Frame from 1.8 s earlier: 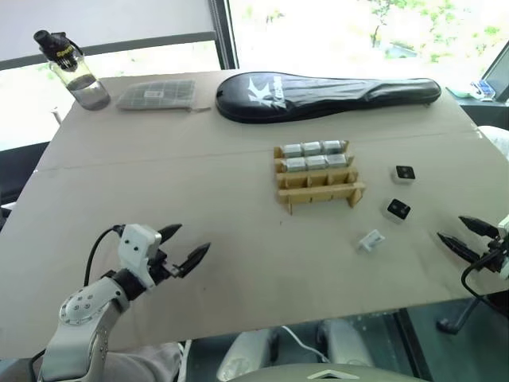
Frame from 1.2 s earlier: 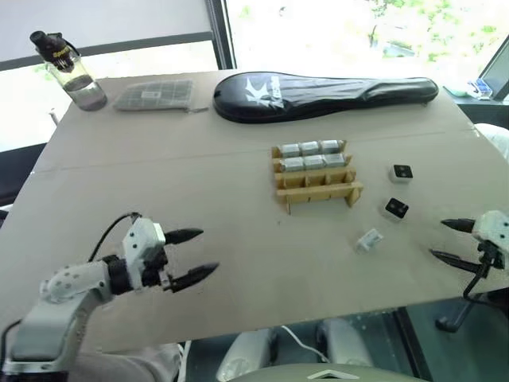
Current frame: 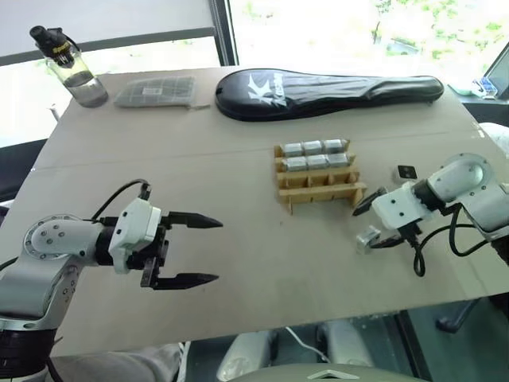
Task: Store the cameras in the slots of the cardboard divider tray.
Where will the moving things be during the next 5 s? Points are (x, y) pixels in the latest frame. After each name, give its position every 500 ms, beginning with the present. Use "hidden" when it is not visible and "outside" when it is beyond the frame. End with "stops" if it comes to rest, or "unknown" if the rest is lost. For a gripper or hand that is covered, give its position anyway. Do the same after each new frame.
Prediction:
small silver cube camera: (368, 240) (347, 223) (318, 200) (294, 167) (283, 167) (278, 167) (282, 181) (284, 183) (288, 183) (291, 182) (294, 182)

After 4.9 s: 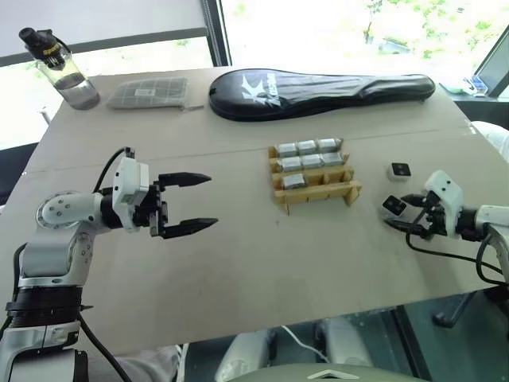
black-faced silver cube camera: (393, 208) (374, 175) (342, 163) (313, 160) (312, 161) (334, 183) (354, 179) (346, 172) (321, 169) (319, 170) (316, 169)

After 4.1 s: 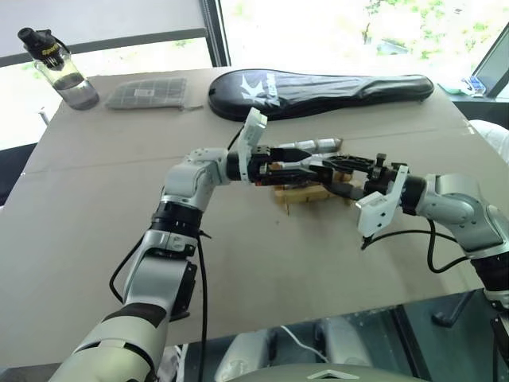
black-faced silver cube camera: (321, 171) (318, 170) (316, 169) (317, 168) (322, 173) (326, 177) (323, 179) (316, 180) (315, 180) (317, 180) (309, 180)

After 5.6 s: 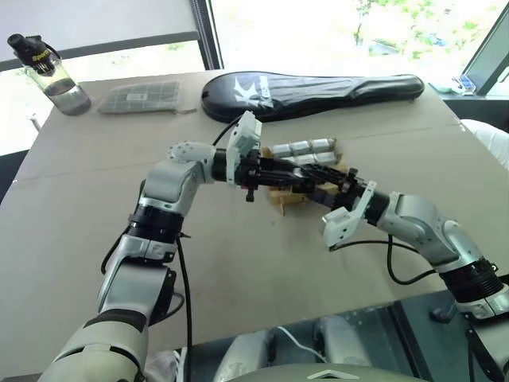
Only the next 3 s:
black-faced silver cube camera: (303, 181) (318, 190) (322, 178) (340, 174) (345, 174) (346, 175) (342, 178)

